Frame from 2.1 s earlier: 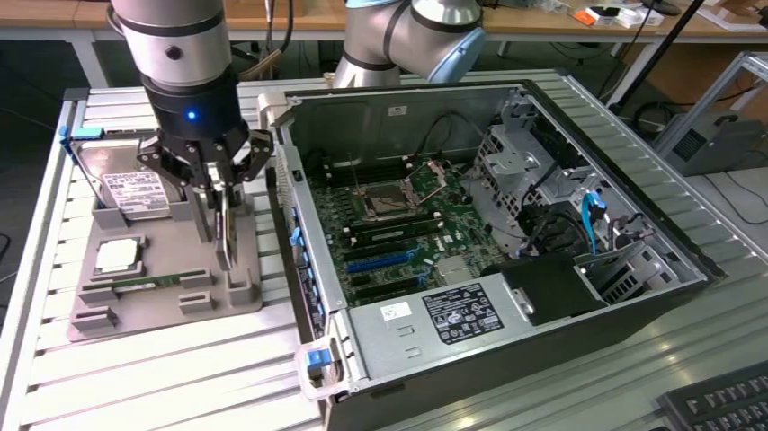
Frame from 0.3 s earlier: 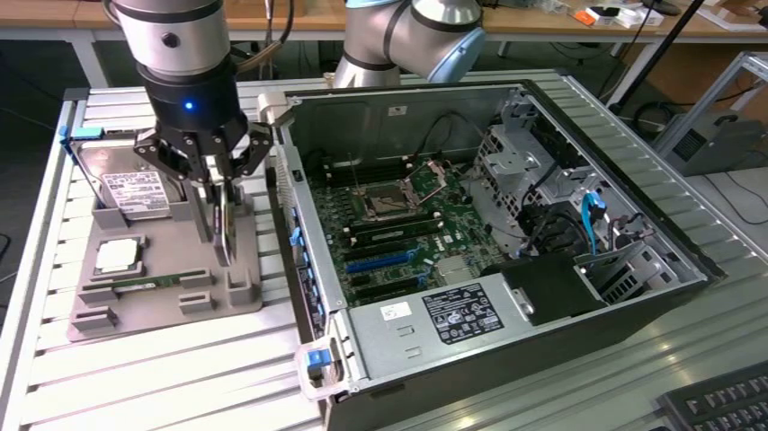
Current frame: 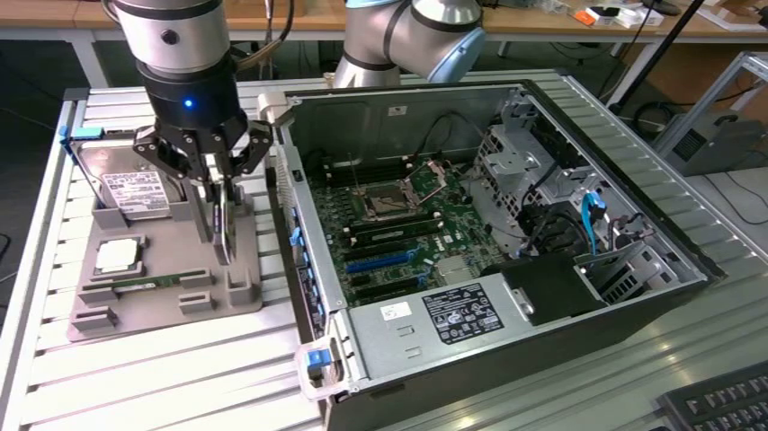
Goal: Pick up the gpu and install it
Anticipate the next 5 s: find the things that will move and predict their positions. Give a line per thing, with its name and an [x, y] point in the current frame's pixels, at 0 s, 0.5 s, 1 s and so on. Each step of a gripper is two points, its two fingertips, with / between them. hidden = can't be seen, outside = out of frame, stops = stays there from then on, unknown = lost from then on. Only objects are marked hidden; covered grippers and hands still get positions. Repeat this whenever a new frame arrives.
graphics card: [223, 217] [222, 215] [222, 214] [222, 212] [221, 210] [221, 209] [221, 207] [220, 205] stops
black two-finger gripper: [210, 201]/[233, 199] [209, 200]/[232, 197] [209, 198]/[232, 196] [209, 196]/[232, 194] [208, 195]/[231, 192] [208, 193]/[230, 191] [208, 192]/[230, 189] [207, 190]/[230, 187] stops

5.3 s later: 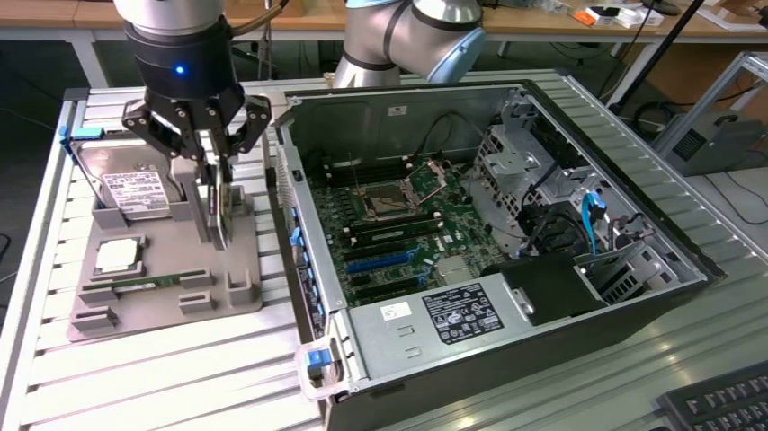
graphics card: [218, 199] [218, 197] [218, 195] [217, 193] [217, 192] [216, 189] [216, 187] [215, 184] [214, 182] stops
black two-finger gripper: [205, 183]/[228, 181] [204, 181]/[228, 179] [204, 180]/[228, 177] [203, 178]/[227, 175] [203, 176]/[227, 174] [202, 173]/[226, 171] [202, 170]/[226, 169] [202, 169]/[226, 166] [201, 167]/[225, 165] stops

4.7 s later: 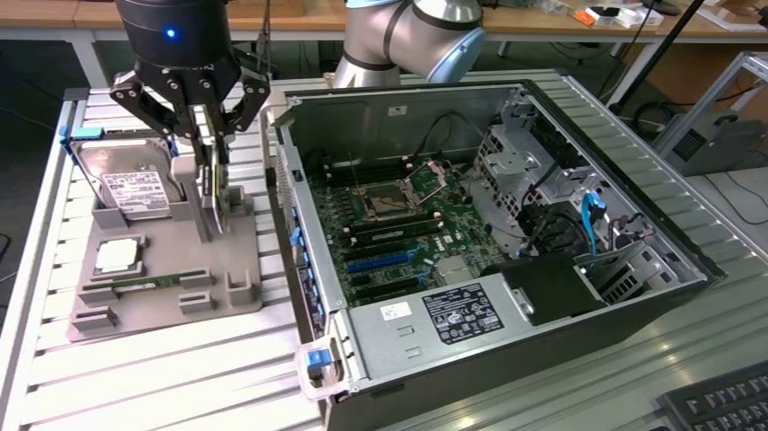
graphics card: [214, 180] [214, 177] [213, 175] [212, 172] [212, 170] [211, 168] [211, 165] [210, 163] [209, 159] [209, 154] [208, 150]
black two-finger gripper: [200, 164]/[224, 163] [199, 162]/[223, 159] [199, 159]/[223, 157] [198, 157]/[223, 156] [198, 154]/[222, 153] [197, 152]/[222, 150] [196, 149]/[221, 148] [196, 147]/[221, 146] [195, 143]/[220, 142] [194, 139]/[219, 137] [192, 135]/[219, 134]

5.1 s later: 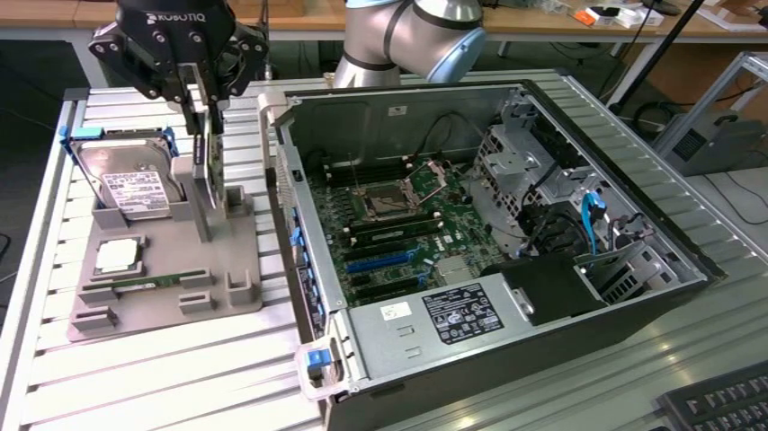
graphics card: [208, 150] [210, 151] [211, 151] [215, 150] [228, 149] [235, 146] [240, 141] [248, 139] [260, 137] [271, 136] [284, 135]
black two-finger gripper: [192, 134]/[218, 133] [194, 135]/[220, 134] [196, 136]/[222, 135] [199, 134]/[226, 133] [212, 132]/[238, 131] [220, 129]/[246, 128] [224, 126]/[251, 125] [232, 123]/[258, 122] [242, 121]/[269, 121] [254, 120]/[281, 120] [269, 119]/[295, 119]

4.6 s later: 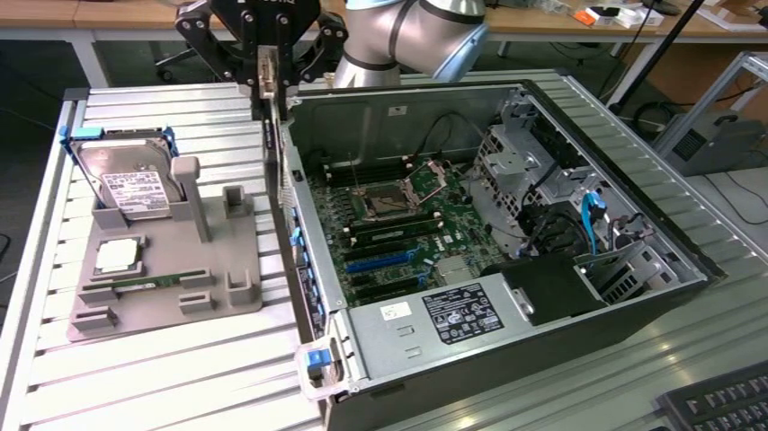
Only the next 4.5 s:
graphics card: [274, 135] [287, 135] [299, 134] [308, 133] [314, 132] [320, 132] [325, 132] stops
black two-finger gripper: [257, 120]/[283, 120] [272, 118]/[297, 118] [285, 117]/[310, 117] [294, 116]/[319, 116] [300, 116]/[325, 116] [306, 116]/[331, 116] [311, 115]/[336, 116] stops

